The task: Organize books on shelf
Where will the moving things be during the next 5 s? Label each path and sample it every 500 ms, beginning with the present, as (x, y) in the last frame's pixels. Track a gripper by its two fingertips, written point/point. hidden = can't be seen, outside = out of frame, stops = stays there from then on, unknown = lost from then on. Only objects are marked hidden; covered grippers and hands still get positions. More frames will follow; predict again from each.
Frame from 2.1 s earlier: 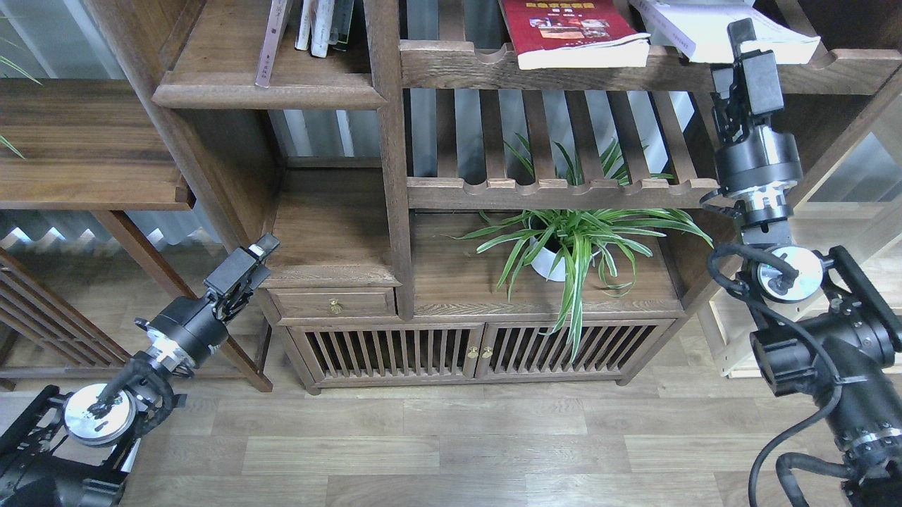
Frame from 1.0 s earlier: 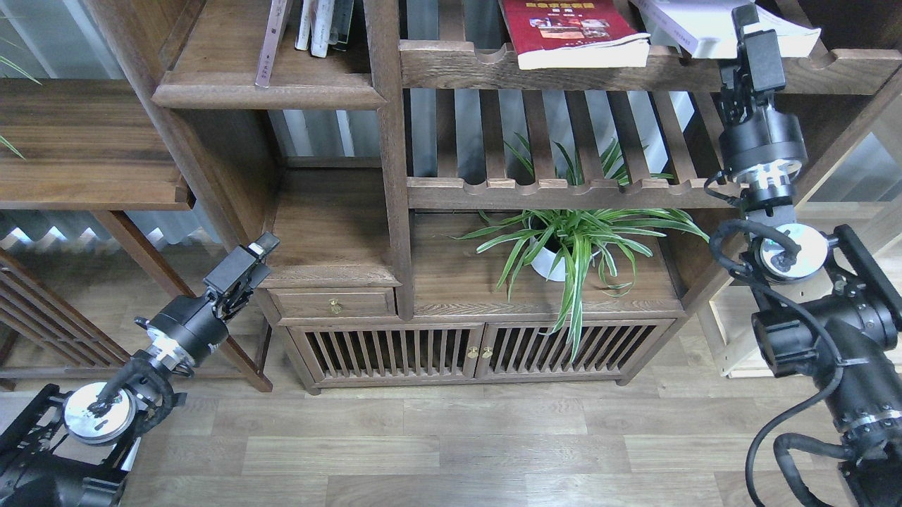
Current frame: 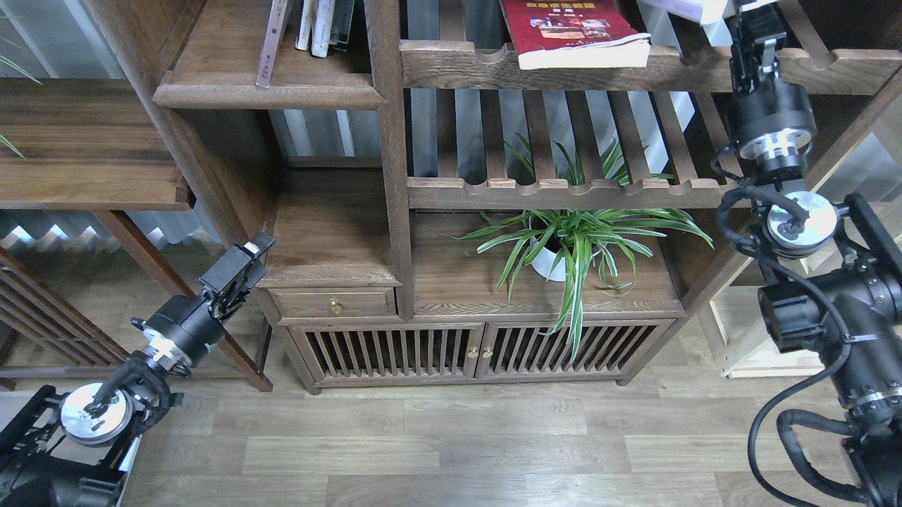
robot's left gripper: (251, 233)/(300, 273) (251, 234)/(300, 273) (249, 233)/(299, 272) (249, 227)/(298, 266) (246, 223)/(296, 260) (245, 225)/(295, 261) stops
robot's right gripper: (749, 8)/(738, 11) outside/(745, 7) (808, 16)/(731, 39) outside/(737, 14) outside outside (680, 40)/(600, 75) (559, 92)/(490, 130) (544, 94)/(475, 130) (550, 92)/(483, 126) (566, 70)/(498, 102)

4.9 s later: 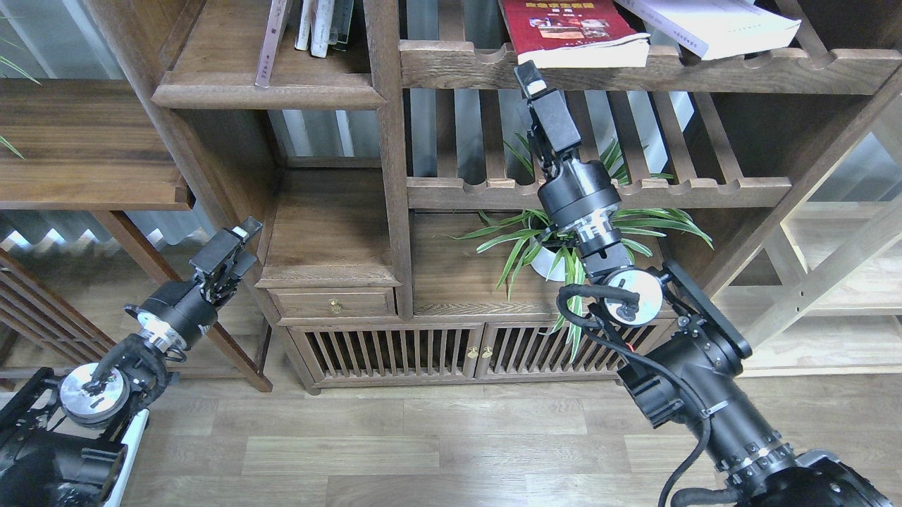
red book: (568, 16) (568, 16) (568, 16) (568, 16) (568, 16) hidden hidden (561, 0) (586, 26) (603, 41) (605, 38)
robot's left gripper: (239, 222)/(289, 258) (239, 221)/(289, 257) (238, 224)/(288, 260) (240, 224)/(289, 260) (240, 223)/(290, 259) (238, 223)/(288, 259) (237, 222)/(287, 258) (239, 217)/(290, 253) (280, 162)/(331, 199) (368, 126)/(418, 169) (408, 60)/(457, 114)
robot's right gripper: (562, 71)/(494, 103) (590, 61)/(521, 88) (593, 56)/(525, 82) (595, 35)/(525, 62) (599, 37)/(534, 61) outside outside outside (599, 83)/(598, 84) (600, 113)/(599, 113) (598, 108)/(597, 108)

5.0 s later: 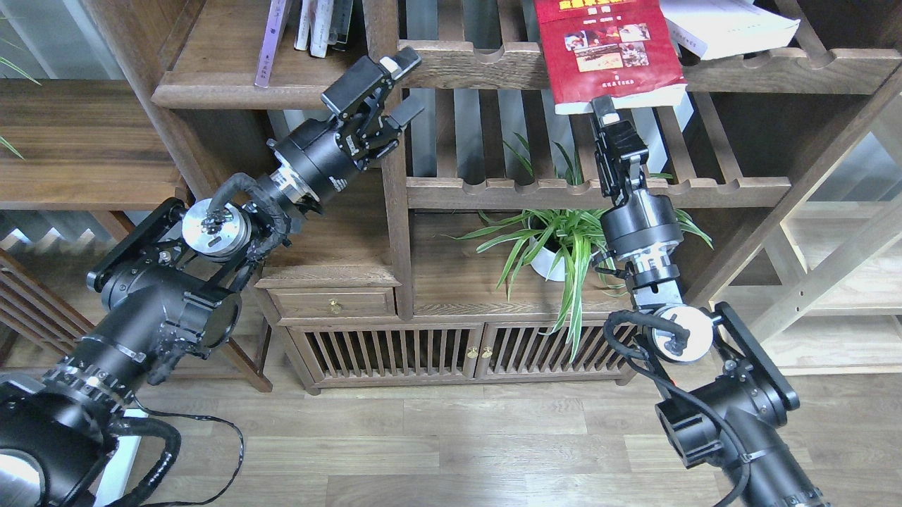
red book: (605, 38) (596, 46) (597, 37) (596, 31) (595, 24) (585, 52) (574, 86) (547, 237) (482, 293) (422, 300) (388, 327)
robot's left gripper: (409, 62)/(457, 116) (423, 88)/(468, 141) (425, 90)/(469, 144) (423, 89)/(468, 143) (421, 96)/(466, 149) (413, 105)/(459, 157) (403, 131)/(449, 179) (370, 218)/(412, 261) (319, 284)/(361, 321) (325, 310)/(367, 345) (337, 310)/(378, 347)
robot's right gripper: (598, 107)/(596, 108) (557, 106)/(555, 107) (588, 87)/(544, 102) (606, 66)/(554, 82) (597, 53)/(583, 57) (595, 38)/(593, 39) (575, 134)/(573, 134) (559, 269)/(557, 270) (487, 318)/(486, 319) (433, 322)/(431, 323) (402, 347)/(400, 348)

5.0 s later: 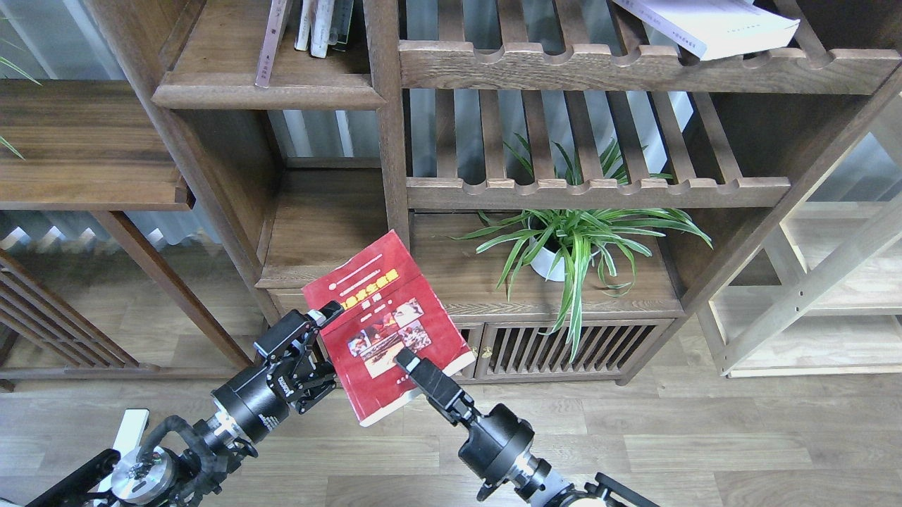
red book: (388, 328) (386, 331) (387, 336) (379, 338) (368, 336) (340, 334) (318, 294) (281, 246) (226, 195) (171, 119) (124, 33)
robot's left gripper: (337, 310)/(378, 347) (367, 323)/(395, 352) (379, 332)/(382, 336) (368, 334)/(371, 337) (368, 335)/(370, 338) (334, 327)/(335, 330) (319, 289)/(320, 290) (290, 260)/(290, 260) (235, 208)/(235, 209) (152, 95)/(153, 96) (88, 15)/(91, 18)
robot's right gripper: (401, 347)/(400, 349) (400, 350)/(398, 352) (401, 350)/(399, 352) (419, 342)/(404, 358) (482, 324)/(436, 366) (559, 329)/(512, 359) (597, 313)/(545, 332) (606, 307)/(553, 323) (610, 302)/(557, 317) (612, 308)/(559, 323) (613, 312)/(560, 327)

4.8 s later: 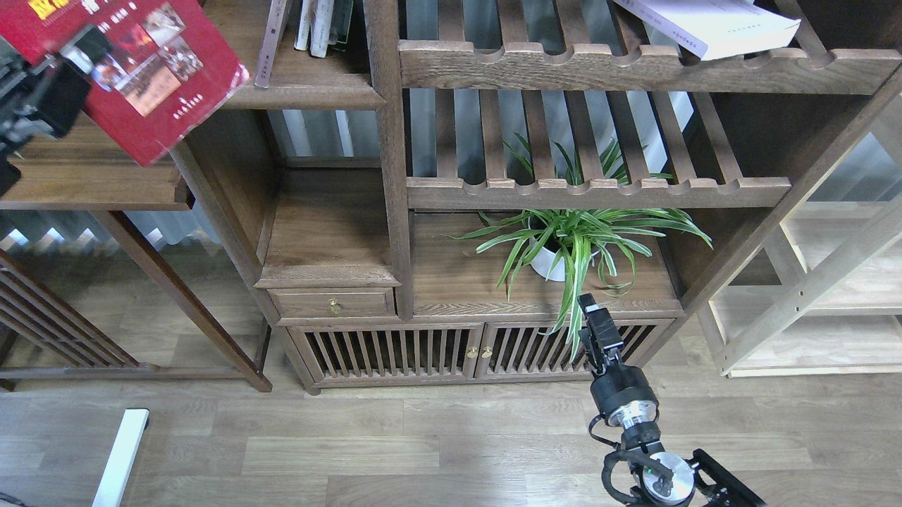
red book: (124, 42) (124, 17) (160, 2) (145, 0) (165, 0) (199, 0) (226, 1) (231, 4) (236, 7) (229, 16) (232, 24)
robot's left gripper: (104, 30)/(106, 32) outside outside outside outside outside outside outside outside outside/(249, 3) outside
robot's right gripper: (613, 312)/(561, 327) (612, 312)/(559, 327) (612, 313)/(560, 328) (616, 312)/(563, 327) (633, 324)/(581, 340) (637, 332)/(585, 348) (639, 340)/(586, 355) (641, 350)/(589, 365) (641, 356)/(589, 371) stops

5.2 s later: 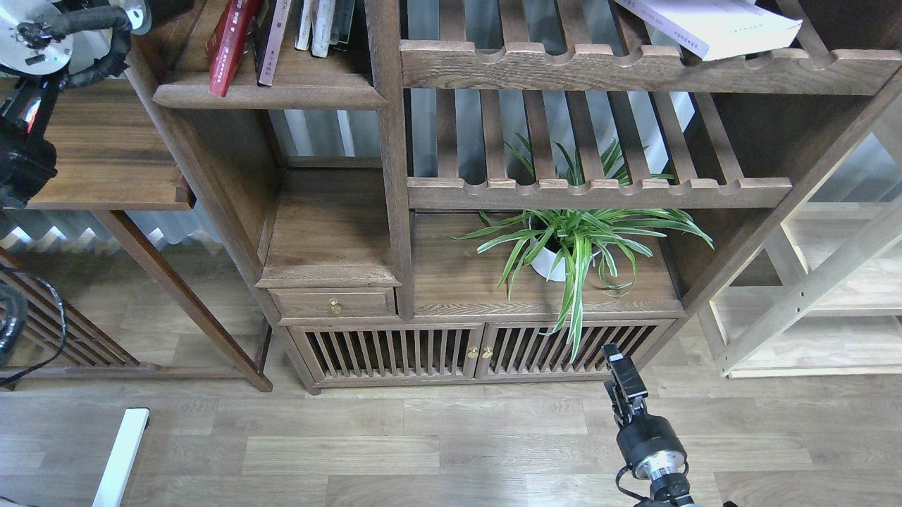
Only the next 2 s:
robot's left gripper: outside outside outside outside/(159, 29) (173, 119)/(234, 178)
robot's right gripper: (639, 363)/(587, 378) (637, 366)/(585, 381) (633, 371)/(581, 386) (616, 362)/(564, 376) (603, 358)/(552, 375)

